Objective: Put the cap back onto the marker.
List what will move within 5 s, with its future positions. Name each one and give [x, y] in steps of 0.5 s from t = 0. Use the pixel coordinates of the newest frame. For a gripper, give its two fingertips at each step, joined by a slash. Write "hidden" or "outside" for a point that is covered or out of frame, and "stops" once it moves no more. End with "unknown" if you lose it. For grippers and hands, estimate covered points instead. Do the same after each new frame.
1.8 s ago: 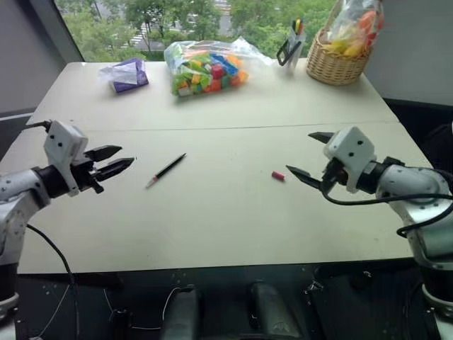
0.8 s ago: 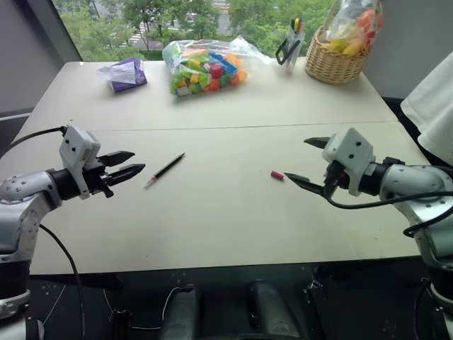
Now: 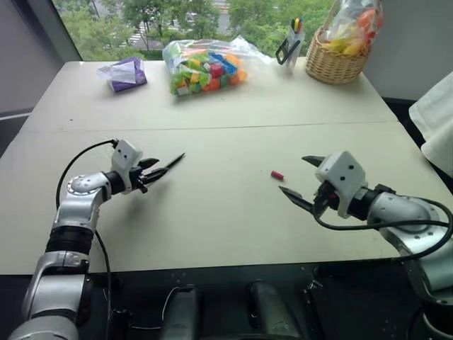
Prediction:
black marker pen: [166, 170] [166, 169] [165, 169] [165, 170] [165, 170] [165, 170] [165, 170] [170, 168] [181, 167] [182, 169] [189, 169]
left gripper: [159, 159]/[168, 169] [163, 161]/[172, 170] [164, 162]/[172, 171] [161, 163]/[169, 172] [167, 161]/[175, 169] [168, 161]/[175, 170] [168, 164]/[173, 170] [173, 164]/[175, 168] [183, 164]/[186, 169] [184, 165]/[187, 170] [191, 166]/[194, 171]
right gripper: [302, 158]/[278, 186] [303, 155]/[279, 183] [302, 153]/[277, 182] [299, 152]/[274, 179] [299, 151]/[274, 178] [299, 153]/[274, 180] [299, 154]/[275, 182] [300, 159]/[278, 185] [297, 165]/[279, 185] [284, 167]/[268, 185] [274, 166]/[263, 180]

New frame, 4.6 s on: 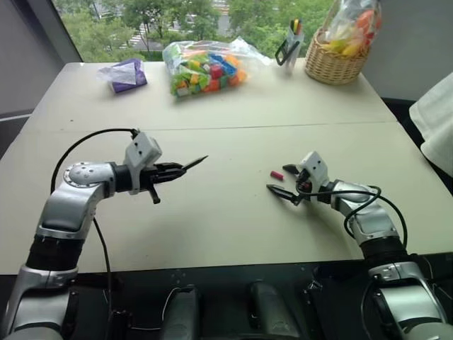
black marker pen: [182, 169] [191, 169] [200, 169] [207, 169] [207, 169] [208, 168] [209, 168] [209, 169] [212, 169] [212, 176] [210, 172]
red marker cap: [277, 176] [271, 172] [264, 169] [256, 166] [252, 167] [248, 167] [246, 167] [247, 167] [243, 166] [240, 176] [238, 171]
left gripper: [184, 166]/[187, 171] [193, 166]/[195, 171] [202, 166]/[204, 171] [210, 166]/[210, 171] [210, 166]/[210, 171] [211, 165]/[212, 170] [212, 165]/[212, 170] [212, 166]/[212, 171] [214, 166]/[214, 171] [214, 173]/[214, 178] [212, 169]/[212, 175]
right gripper: [282, 167]/[266, 185] [272, 166]/[262, 179] [263, 164]/[258, 173] [253, 162]/[251, 167] [249, 163]/[247, 169] [244, 163]/[243, 169] [244, 163]/[242, 169] [244, 164]/[243, 169] [239, 164]/[238, 169] [237, 173]/[236, 178] [235, 168]/[234, 174]

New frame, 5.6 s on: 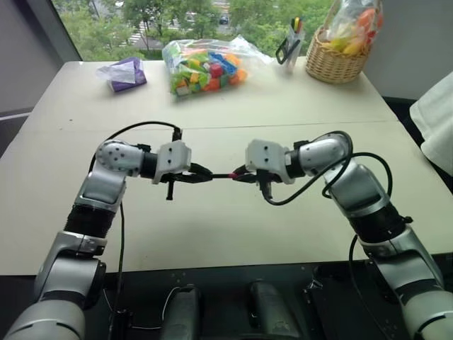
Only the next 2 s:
black marker pen: [210, 176] [210, 175] [194, 182] [136, 180] [112, 196]
red marker cap: [236, 176] [236, 175] [219, 178] [151, 163] [123, 178]
left gripper: [212, 174]/[212, 178] [213, 173]/[213, 178] [197, 179]/[197, 184] [137, 177]/[140, 181] [112, 195]/[116, 198]
right gripper: [233, 173]/[232, 178] [233, 172]/[232, 178] [239, 157]/[240, 190] [242, 149]/[237, 183] [234, 140]/[229, 178]

